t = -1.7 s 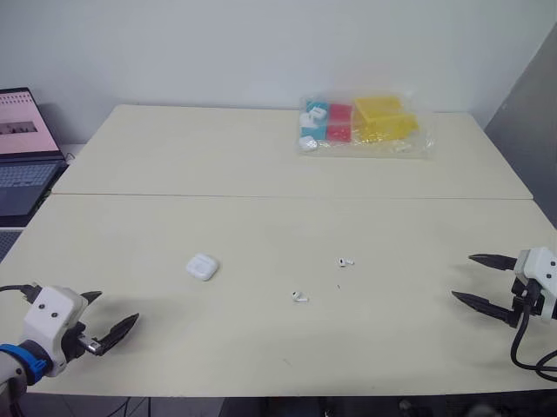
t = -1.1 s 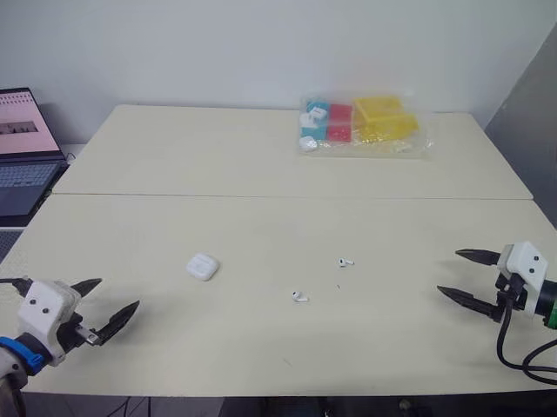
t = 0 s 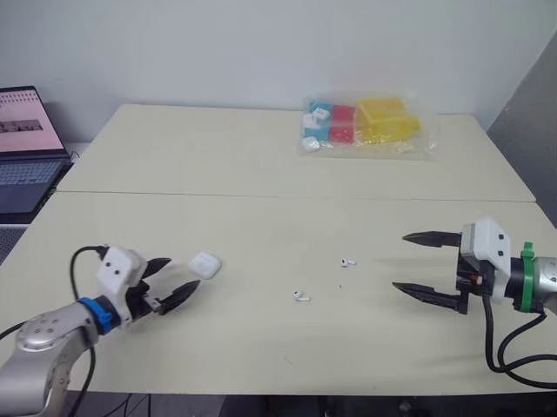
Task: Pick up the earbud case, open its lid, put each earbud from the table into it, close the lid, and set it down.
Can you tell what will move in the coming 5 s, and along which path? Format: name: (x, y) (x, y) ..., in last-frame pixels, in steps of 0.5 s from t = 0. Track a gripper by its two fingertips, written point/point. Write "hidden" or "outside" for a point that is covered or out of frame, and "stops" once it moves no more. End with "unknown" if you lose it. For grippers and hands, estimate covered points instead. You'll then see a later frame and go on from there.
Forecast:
white earbud case: (203, 267) (203, 264) (204, 261) (256, 250) (295, 247) (306, 253) (307, 250) (307, 250) (331, 239) (332, 242) (326, 250)
left gripper: (171, 259)/(201, 280) (185, 255)/(209, 273) (198, 250)/(217, 267) (253, 236)/(268, 262) (295, 231)/(305, 264) (309, 235)/(316, 270) (310, 231)/(317, 268) (309, 224)/(318, 269) (298, 231)/(307, 271) (307, 232)/(314, 267) (322, 231)/(327, 262)
right gripper: (402, 238)/(392, 282) (376, 231)/(370, 278) (350, 224)/(348, 275) (341, 234)/(331, 271) (329, 244)/(314, 266) (317, 249)/(303, 261) (314, 249)/(303, 256) (314, 250)/(303, 257) (337, 234)/(328, 248) (337, 235)/(330, 252) (330, 242)/(326, 260)

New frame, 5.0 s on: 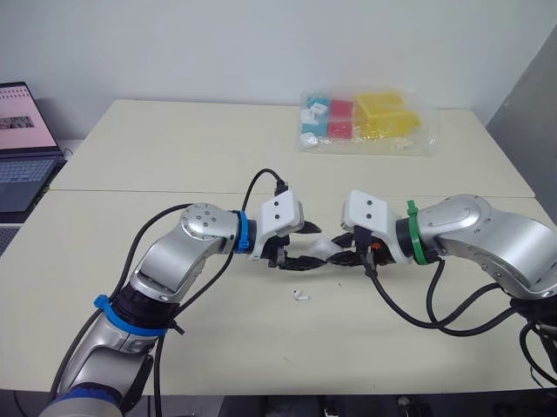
white earbud case: (326, 250) (325, 252) (323, 256) (321, 249) (320, 243) (324, 246) (303, 233) (287, 226) (287, 230) (286, 235) (286, 241)
white earbud: hidden hidden (346, 262) (346, 262) (346, 262) (346, 262) (346, 262) (348, 265) (353, 268) (358, 272) hidden
left gripper: (322, 231)/(327, 262) (321, 243)/(326, 262) (319, 249)/(324, 266) (317, 245)/(324, 260) (317, 241)/(325, 254) (320, 245)/(328, 260) (299, 236)/(307, 249) (284, 231)/(292, 242) (283, 235)/(292, 247) (283, 239)/(292, 251) (282, 245)/(292, 257)
right gripper: (330, 242)/(326, 260) (328, 243)/(326, 261) (339, 231)/(341, 270) (339, 213)/(338, 262) (330, 202)/(325, 251) (333, 194)/(325, 242) (353, 207)/(343, 250) (361, 230)/(352, 264) (357, 248)/(352, 271) (353, 267)/(352, 278) (380, 274)/(380, 293)

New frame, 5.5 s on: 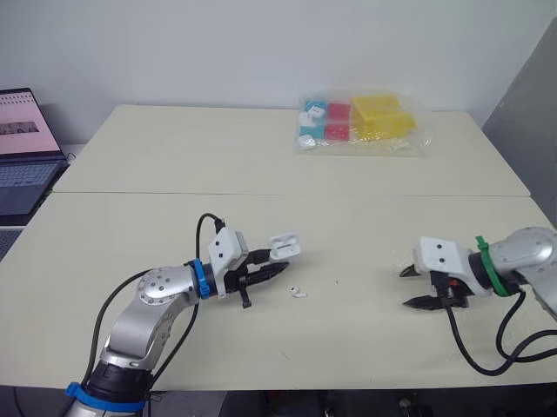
white earbud case: (284, 248) (286, 249) (287, 251) (291, 248) (299, 234) (307, 221) (305, 218) (306, 217) (301, 214) (290, 208) (278, 208)
white earbud: hidden hidden (416, 304) (404, 292) (361, 247) (318, 202) (312, 206) (313, 210) (307, 209) (298, 207) (286, 207)
left gripper: (280, 252)/(290, 263) (282, 253)/(292, 265) (285, 255)/(293, 266) (288, 252)/(297, 263) (297, 238)/(306, 249) (305, 224)/(315, 235) (303, 221)/(315, 232) (305, 221)/(316, 232) (299, 218)/(310, 228) (288, 212)/(298, 222) (276, 213)/(287, 222)
right gripper: (399, 275)/(402, 303) (405, 285)/(407, 306) (412, 294)/(412, 308) (402, 286)/(401, 297) (359, 240)/(355, 252) (317, 194)/(309, 206) (311, 198)/(304, 210) (314, 203)/(307, 216) (324, 223)/(316, 242) (337, 255)/(330, 283) (295, 275)/(290, 301)

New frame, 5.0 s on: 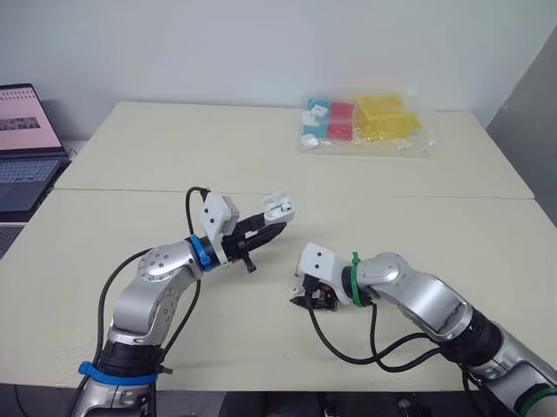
white earbud case: (278, 208) (278, 210) (279, 211) (281, 217) (280, 223) (282, 228) (284, 229) (284, 229) (289, 219) (302, 202) (307, 196)
white earbud: (286, 207) (287, 208) (288, 210) (289, 216) (288, 221) (290, 226) (292, 227) (292, 227) (297, 217) hidden hidden
white earbud: (299, 296) (303, 292) (343, 298) (419, 313) (419, 318) (419, 318) (418, 318) (415, 319) (380, 280) (320, 206) (299, 185)
left gripper: (276, 213)/(287, 222) (276, 214)/(287, 223) (277, 216)/(288, 225) (278, 221)/(289, 231) (277, 226)/(288, 237) (279, 231)/(291, 242) (281, 233)/(292, 243) (281, 233)/(292, 243) (287, 223)/(299, 232) (301, 206)/(312, 216) (304, 201)/(317, 212)
right gripper: (295, 275)/(290, 301) (299, 285)/(296, 299) (337, 293)/(336, 305) (410, 302)/(413, 320) (413, 289)/(417, 321) (416, 294)/(418, 328) (415, 304)/(415, 330) (413, 310)/(413, 325) (379, 273)/(376, 284) (321, 200)/(314, 209) (299, 180)/(291, 188)

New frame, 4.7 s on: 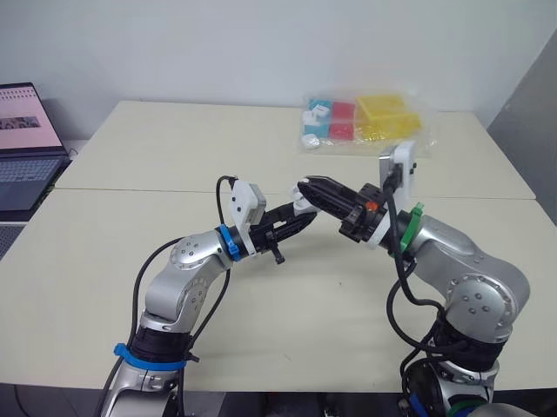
white earbud case: (306, 197) (307, 195) (306, 193) (305, 194) (304, 193) (290, 191) (272, 189) (268, 189) stops
white earbud: (304, 182) (295, 188) (298, 188) (296, 193) hidden hidden (305, 238) (305, 238) (306, 239) (311, 238) (312, 238)
left gripper: (305, 202)/(318, 212) (304, 201)/(316, 212) (303, 199)/(314, 211) (302, 200)/(313, 210) (302, 199)/(314, 210) (288, 196)/(300, 207) (271, 193)/(282, 203) (266, 194)/(278, 203) stops
right gripper: (305, 176)/(297, 184) (295, 182)/(286, 190) (299, 182)/(290, 190) (299, 186)/(287, 197) (300, 185)/(279, 204) (332, 188)/(308, 211) (371, 192)/(346, 216) (337, 214)/(312, 230) (323, 221)/(302, 233) (326, 219)/(309, 230) (331, 222)/(308, 237)

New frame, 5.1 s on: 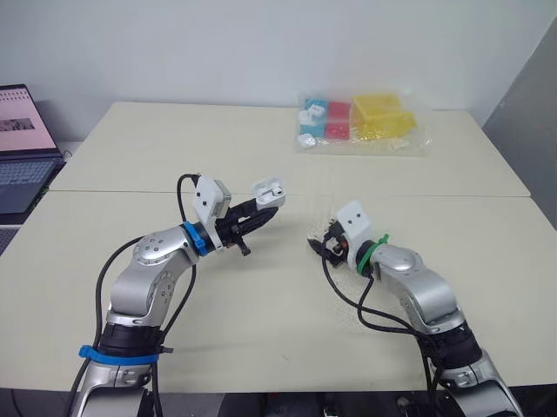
white earbud case: (269, 193) (270, 194) (271, 196) (272, 202) (273, 210) stops
white earbud: (278, 191) (278, 192) (279, 194) (280, 200) (281, 208) (284, 207) stops
white earbud: (312, 238) (312, 238) (340, 258) (362, 275) (379, 290) (398, 294) stops
left gripper: (267, 197)/(279, 207) (268, 198)/(279, 208) (269, 199)/(280, 210) (270, 205)/(281, 215) (271, 214)/(282, 224) (272, 213)/(285, 222) stops
right gripper: (332, 222)/(307, 239) (319, 228)/(299, 245) (339, 251)/(332, 263) (356, 271)/(357, 282) (370, 288)/(378, 302) (393, 270)/(406, 299) (407, 257)/(394, 279) (406, 264)/(392, 285) (404, 271)/(389, 290) (399, 273)/(385, 293) (394, 284)/(382, 298)

